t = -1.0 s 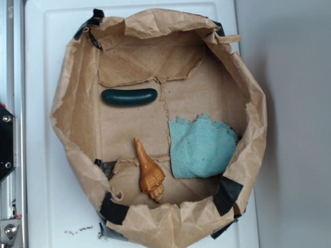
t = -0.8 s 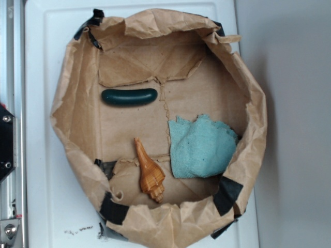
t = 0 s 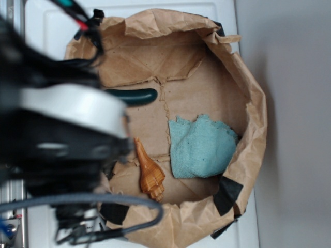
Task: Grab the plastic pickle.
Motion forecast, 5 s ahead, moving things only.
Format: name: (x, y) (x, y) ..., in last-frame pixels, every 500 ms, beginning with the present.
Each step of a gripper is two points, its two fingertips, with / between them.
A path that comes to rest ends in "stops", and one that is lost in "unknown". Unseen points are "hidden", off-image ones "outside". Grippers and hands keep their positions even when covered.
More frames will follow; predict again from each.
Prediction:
robot's right gripper: (73, 129)/(78, 203) (167, 108)/(178, 171) (166, 106)/(178, 169) (183, 83)/(191, 136) (150, 67)/(150, 114) (139, 80)/(139, 124) (124, 97)/(123, 136) (127, 107)/(127, 126) (124, 111)/(124, 124) (127, 95)/(127, 109) (120, 84)/(123, 121)

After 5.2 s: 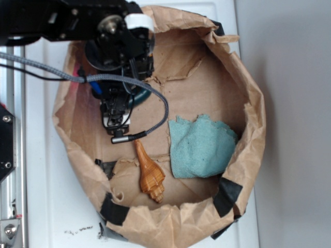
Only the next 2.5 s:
dark green plastic pickle: (127, 101) (127, 104) (126, 106) (124, 109) (116, 110) (109, 94)
orange spiral seashell: (150, 173) (147, 176) (149, 178) stops
robot's right gripper: (119, 84)/(124, 127) (131, 99)/(138, 141) (147, 105)/(156, 141) (148, 114)/(154, 141) (142, 110)/(148, 139) (141, 90)/(149, 124)

